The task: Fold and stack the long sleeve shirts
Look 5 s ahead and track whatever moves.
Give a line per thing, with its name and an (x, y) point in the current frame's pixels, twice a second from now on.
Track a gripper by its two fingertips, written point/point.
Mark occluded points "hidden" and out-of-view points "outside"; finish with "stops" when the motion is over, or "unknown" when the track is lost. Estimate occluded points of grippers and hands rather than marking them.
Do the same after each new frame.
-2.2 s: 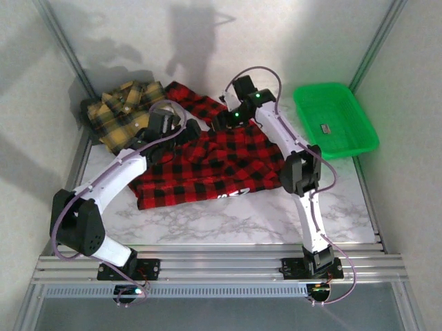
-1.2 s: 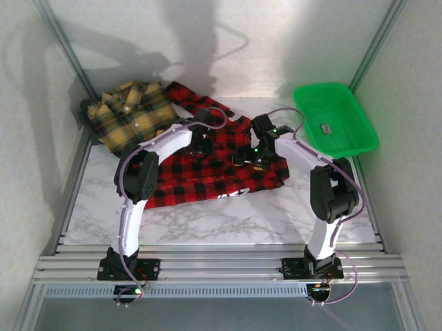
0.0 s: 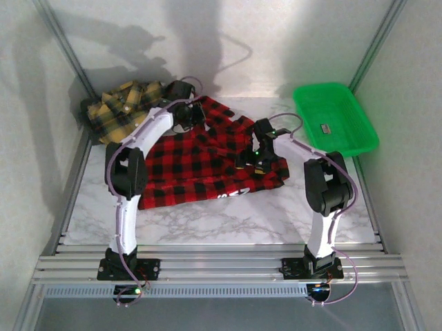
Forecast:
robot's left gripper: (203, 120)/(203, 120) (215, 92)/(215, 92) (220, 98)/(220, 98) (231, 98)/(231, 98) (224, 93)/(224, 87) (192, 94)/(196, 73) (188, 94)/(201, 81) (203, 107)/(214, 103) (203, 115)/(213, 114) stops
robot's right gripper: (239, 167)/(255, 171) (245, 170)/(260, 173) (245, 170)/(261, 173) (246, 171)/(262, 173) (247, 171)/(263, 174) (247, 171)/(263, 174) (249, 173)/(264, 176) (251, 179)/(267, 182) (252, 182)/(268, 184) (250, 180)/(267, 182) (248, 178)/(264, 180)

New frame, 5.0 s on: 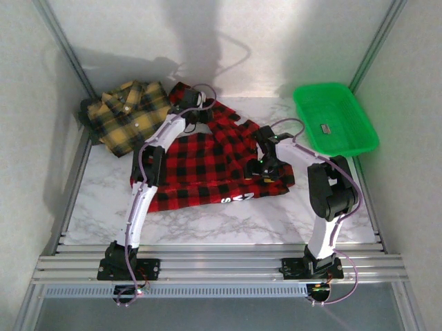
robot's left gripper: (204, 116)/(211, 116) (210, 116)/(210, 116) (215, 103)/(215, 103) (226, 112)/(226, 112) (211, 120)/(222, 122) (201, 109)/(213, 112) (201, 110)/(215, 112) (204, 116)/(212, 117) (208, 110)/(210, 110) (210, 102)/(213, 102) (214, 100)/(217, 100)
robot's right gripper: (248, 179)/(264, 180) (247, 179)/(263, 181) (247, 179)/(263, 182) (251, 170)/(268, 175) (275, 146)/(292, 157) (255, 162)/(274, 170) (248, 172)/(266, 178) (246, 175)/(264, 181) (244, 175)/(261, 181) (244, 177)/(261, 183) (255, 167)/(273, 174)

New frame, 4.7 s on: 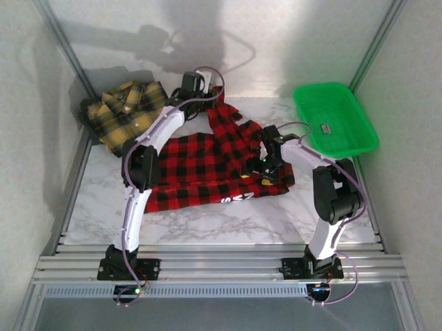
robot's left gripper: (212, 95)/(215, 96) (229, 122)/(231, 123) (239, 191)/(242, 193) (228, 231)/(230, 232) (218, 225)/(221, 226) (212, 213)/(214, 214) (204, 189)/(208, 190) (196, 218)/(219, 221) (201, 201)/(212, 194) (218, 219)/(225, 216) (205, 247)/(215, 243)
robot's right gripper: (244, 177)/(262, 183) (279, 141)/(298, 152) (289, 136)/(308, 148) (263, 169)/(280, 178) (249, 182)/(257, 186) (237, 188)/(242, 192) (241, 158)/(244, 162) (241, 155)/(245, 160) (235, 156)/(241, 162) (237, 160)/(243, 166) (238, 163)/(244, 169)

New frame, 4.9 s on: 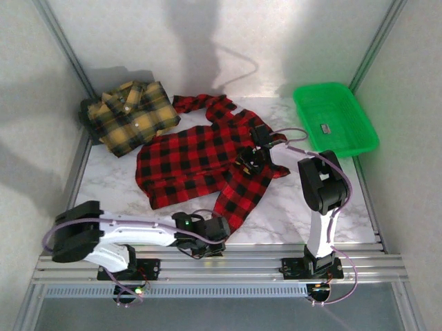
red and black plaid shirt: (212, 160) (212, 160) (216, 152) (217, 152) (219, 153) (220, 154) (221, 154) (221, 154) (221, 154) (219, 152) (218, 151)
robot's left gripper: (212, 249)/(220, 246) (197, 228)/(210, 218) (202, 233)/(216, 224) (205, 230)/(214, 223) (202, 221)/(202, 221) (202, 190)/(202, 190) (197, 202)/(207, 196) (198, 234)/(215, 226) (198, 232)/(208, 228) (228, 191)/(228, 191) (220, 139)/(220, 139)
robot's right gripper: (238, 163)/(244, 169) (240, 160)/(246, 166) (245, 146)/(250, 152) (246, 147)/(250, 154) (247, 151)/(255, 162) (264, 131)/(278, 144) (280, 172)/(294, 184) (273, 178)/(287, 189) (270, 176)/(284, 187) (265, 172)/(278, 182) (265, 157)/(271, 164)

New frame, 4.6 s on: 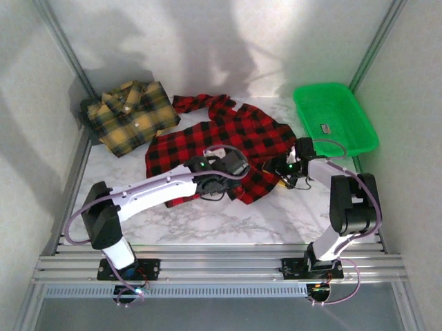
robot's left gripper: (228, 180)/(228, 180) (220, 131)/(220, 131) (229, 115)/(229, 115) (233, 92)/(233, 92) (236, 105)/(236, 105) (203, 156)/(203, 156) (195, 175)/(195, 175) (189, 182)/(189, 182) (183, 182)/(183, 182) (168, 183)/(181, 181) (189, 167)/(206, 157)
robot's right gripper: (264, 170)/(277, 181) (266, 155)/(270, 160) (276, 146)/(278, 150) (277, 151)/(278, 153) (274, 156)/(274, 157) (279, 148)/(280, 149) (271, 143)/(272, 145) (260, 153)/(262, 154) (260, 158)/(262, 159) (261, 160)/(263, 162) (266, 137)/(268, 137)

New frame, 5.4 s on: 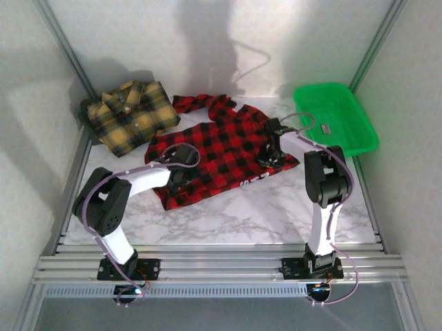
red and black plaid shirt: (216, 152) (228, 169) (235, 180) stops
robot's left gripper: (180, 184)/(195, 174) (176, 198)/(194, 188) (162, 133)/(183, 121) (163, 144)/(182, 139) (165, 141)/(181, 137) (168, 147)/(179, 145) (176, 147)/(176, 147) (176, 148)/(176, 148) (176, 149)/(176, 149) (172, 143)/(172, 143) (169, 149)/(169, 149)
robot's right gripper: (264, 165)/(267, 165) (272, 210)/(275, 211) (273, 144)/(292, 150) (265, 135)/(280, 135) (268, 138)/(282, 138) (267, 138)/(281, 138) (267, 137)/(278, 138) (266, 139)/(271, 138) (270, 137)/(271, 137) (280, 125)/(280, 125) (283, 131)/(283, 131)

